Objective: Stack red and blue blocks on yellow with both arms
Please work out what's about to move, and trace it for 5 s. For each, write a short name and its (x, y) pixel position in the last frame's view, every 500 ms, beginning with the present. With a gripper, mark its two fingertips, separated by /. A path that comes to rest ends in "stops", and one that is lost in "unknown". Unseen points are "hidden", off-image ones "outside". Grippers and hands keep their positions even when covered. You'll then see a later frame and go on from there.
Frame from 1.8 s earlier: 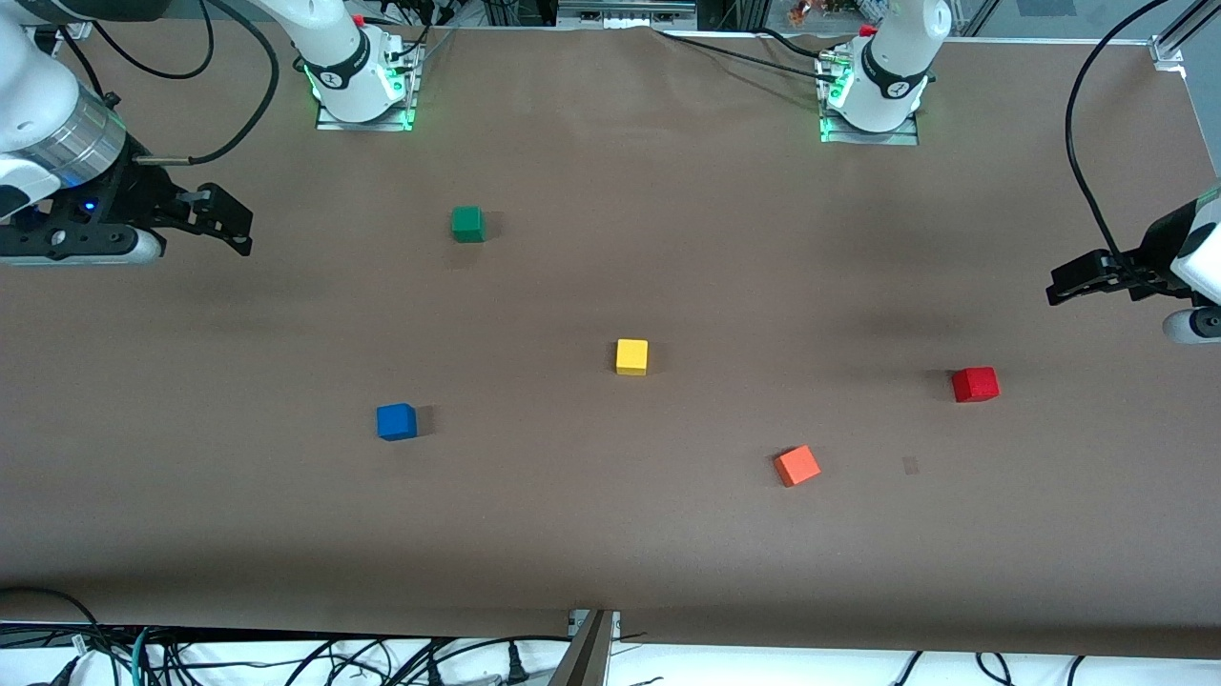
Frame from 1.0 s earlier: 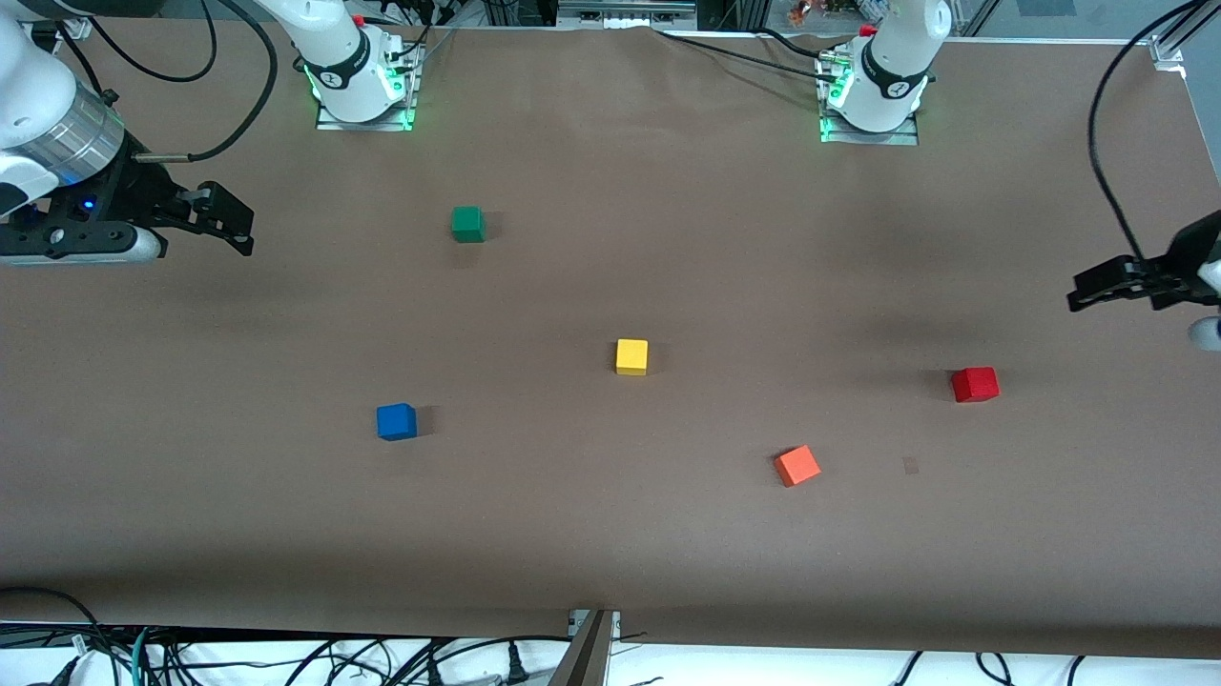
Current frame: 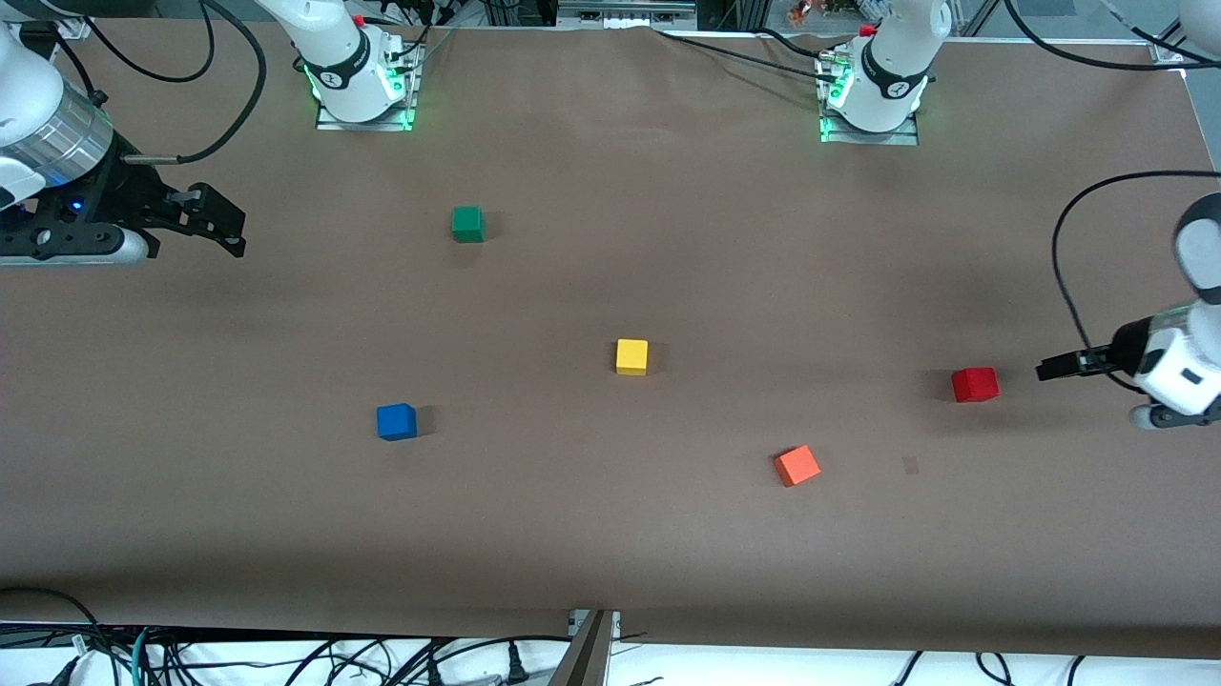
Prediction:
red block: (975, 385) (975, 385) (974, 385) (971, 389) (966, 395) (963, 396) (963, 396) hidden (958, 404) stops
robot's left gripper: (1038, 374)/(1094, 366) (979, 372)/(1028, 366) (948, 374)/(994, 368) (944, 374)/(980, 370) (923, 384)/(926, 383) (862, 391)/(863, 391) (873, 401)/(895, 395) (917, 410)/(968, 399) (946, 408)/(994, 395) (947, 411)/(995, 400) (941, 410)/(978, 402)
robot's right gripper: (160, 253)/(239, 252) (161, 253)/(240, 252) (163, 252)/(242, 251) (163, 252)/(242, 251) (162, 252)/(242, 251) (162, 252)/(241, 251) (163, 260)/(242, 258) (230, 311)/(300, 307) (287, 379)/(348, 374) (332, 404)/(387, 398) (338, 409)/(392, 403)

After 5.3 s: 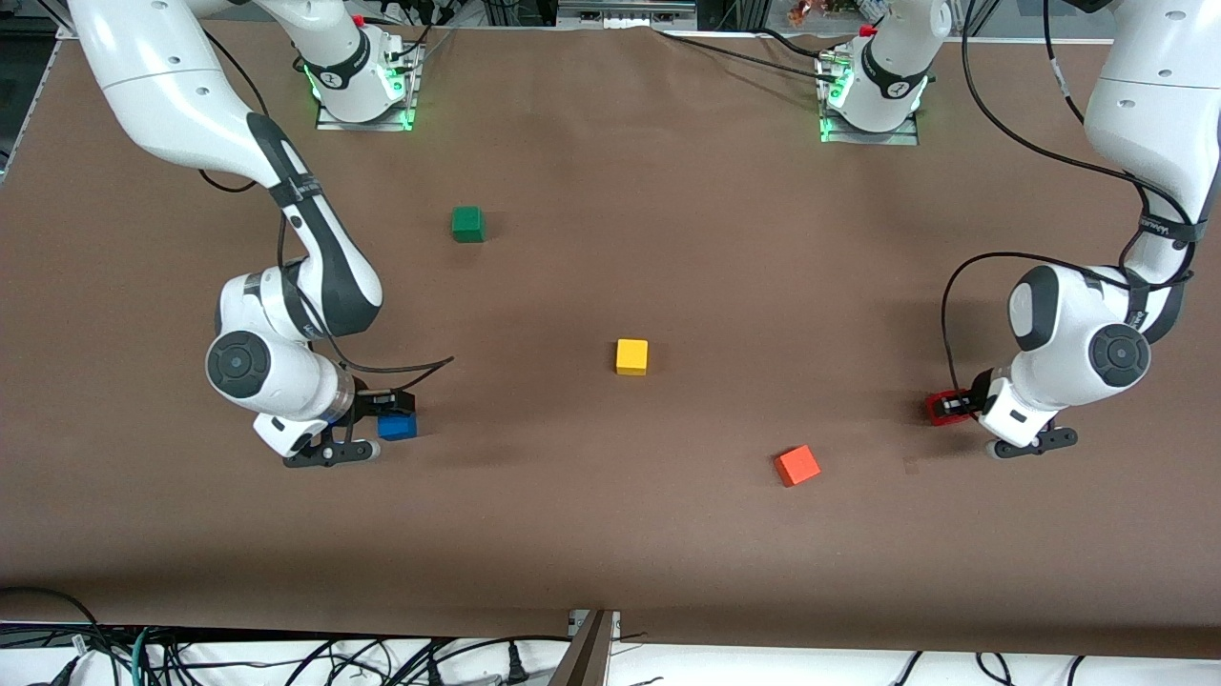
red block: (948, 408) (841, 405) (718, 378) (641, 346) (633, 349) (633, 349) hidden hidden (633, 349) stops
blue block: (397, 421) (397, 421) (397, 421) (397, 421) (397, 421) (397, 421) (397, 421) (397, 421) (397, 421) (406, 421) (460, 398)
robot's left gripper: (935, 413)/(963, 408) (826, 410)/(857, 406) (694, 374)/(727, 373) (608, 341)/(640, 344) (610, 344)/(640, 346) (613, 348)/(644, 350) (617, 361)/(670, 363) (721, 391)/(784, 379) (912, 404)/(985, 386) (1032, 328)/(1110, 320) (994, 284)/(1067, 277)
robot's right gripper: (352, 418)/(404, 412) (373, 427)/(422, 421) (386, 430)/(417, 426) (387, 430)/(415, 426) (387, 430)/(415, 426) (387, 430)/(415, 426) (387, 430)/(415, 426) (387, 430)/(415, 426) (387, 430)/(416, 426) (390, 431)/(418, 427) (428, 397)/(459, 395)

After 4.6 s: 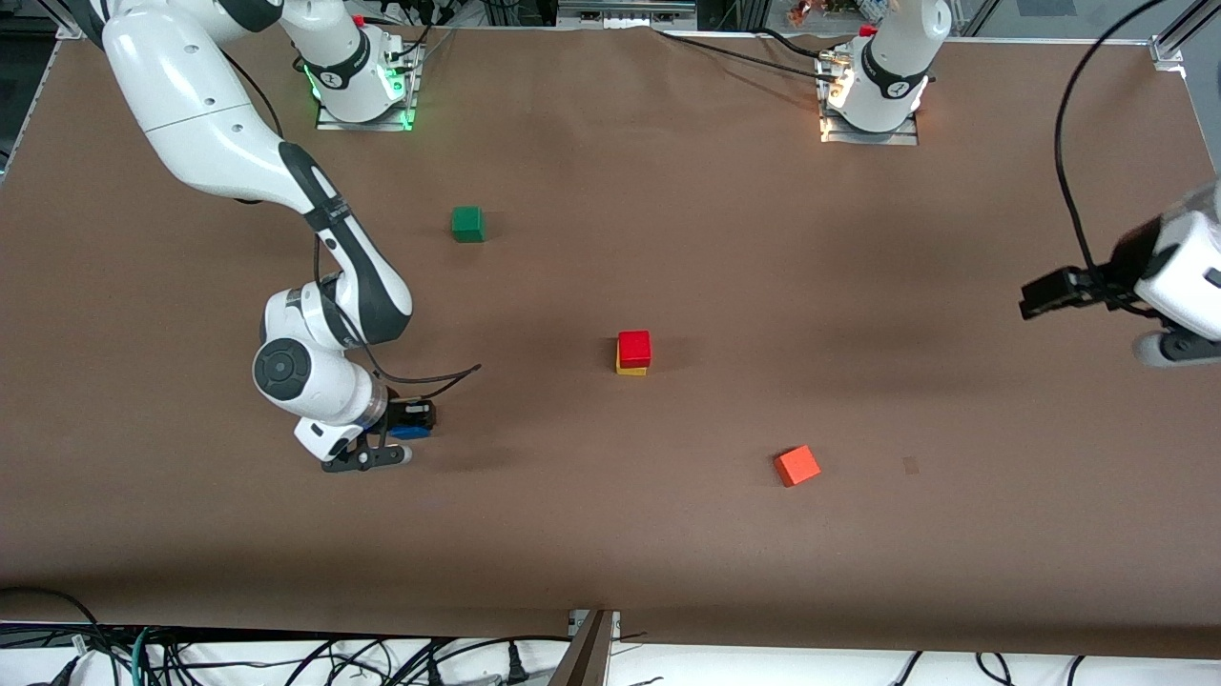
blue block: (408, 421) (474, 392) (539, 362) (603, 333) (612, 333) hidden hidden hidden hidden hidden (630, 341)
robot's left gripper: (1025, 311)/(1102, 303) (996, 285)/(1069, 277) (1007, 287)/(1079, 278) stops
robot's right gripper: (397, 429)/(425, 425) (444, 382)/(475, 381) (556, 316)/(589, 318) (590, 328)/(622, 330) (601, 336)/(633, 337) (613, 339)/(645, 339) (613, 347)/(644, 346) (612, 350)/(646, 348) (600, 349)/(654, 347) (542, 358)/(606, 360) (401, 332)/(473, 330)

